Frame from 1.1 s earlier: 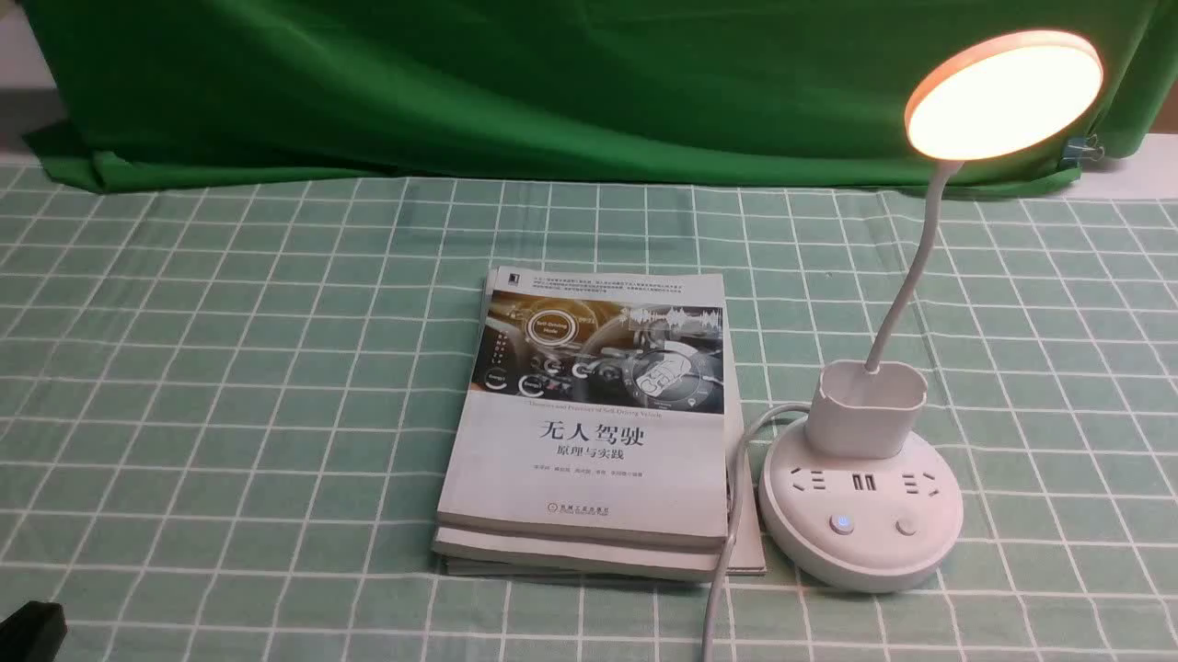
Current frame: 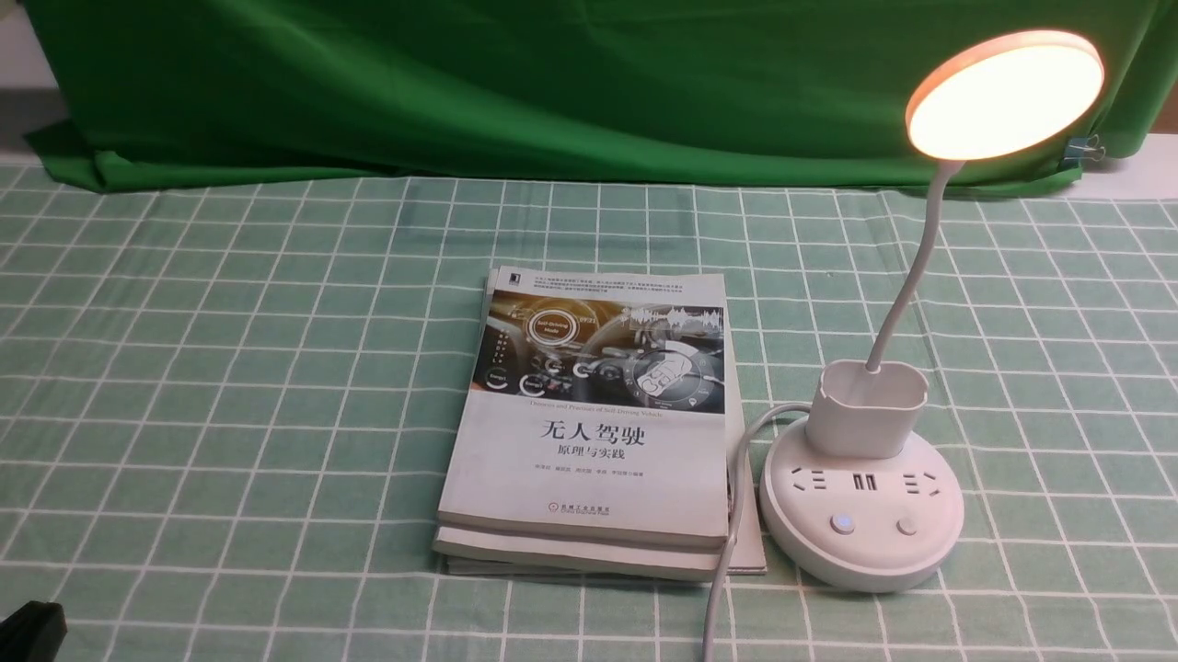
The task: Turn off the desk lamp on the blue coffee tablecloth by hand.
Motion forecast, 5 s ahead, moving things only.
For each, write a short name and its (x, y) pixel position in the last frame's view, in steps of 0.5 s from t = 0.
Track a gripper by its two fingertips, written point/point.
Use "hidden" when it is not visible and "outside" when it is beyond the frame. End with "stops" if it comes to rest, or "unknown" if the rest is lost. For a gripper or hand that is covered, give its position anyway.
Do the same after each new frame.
robot's right gripper: outside outside outside (960, 491)/(964, 490) (910, 502)/(914, 501) (914, 519)/(918, 518) (907, 496)/(910, 495) (898, 503)/(902, 502) (904, 519)/(908, 518) (913, 481)/(917, 479) (904, 509)/(908, 508)

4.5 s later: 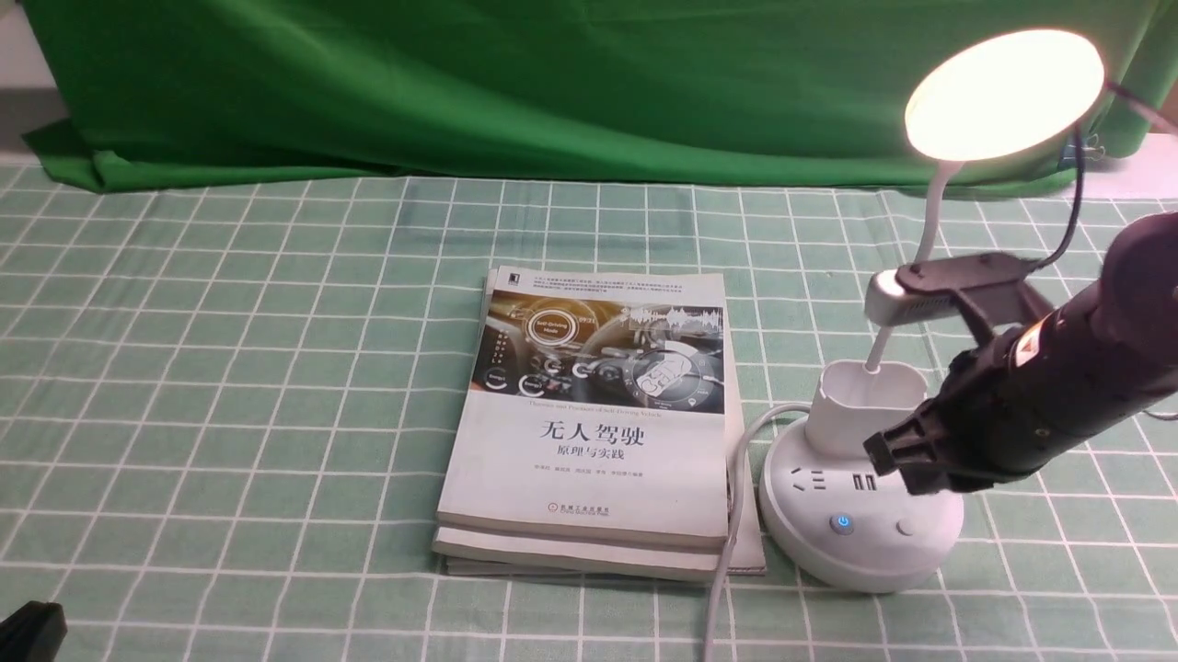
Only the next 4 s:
robot's right gripper: (914, 477)/(918, 476) (903, 515)/(907, 514) (928, 488)/(932, 487) (1067, 563)/(1074, 563) outside outside outside stops

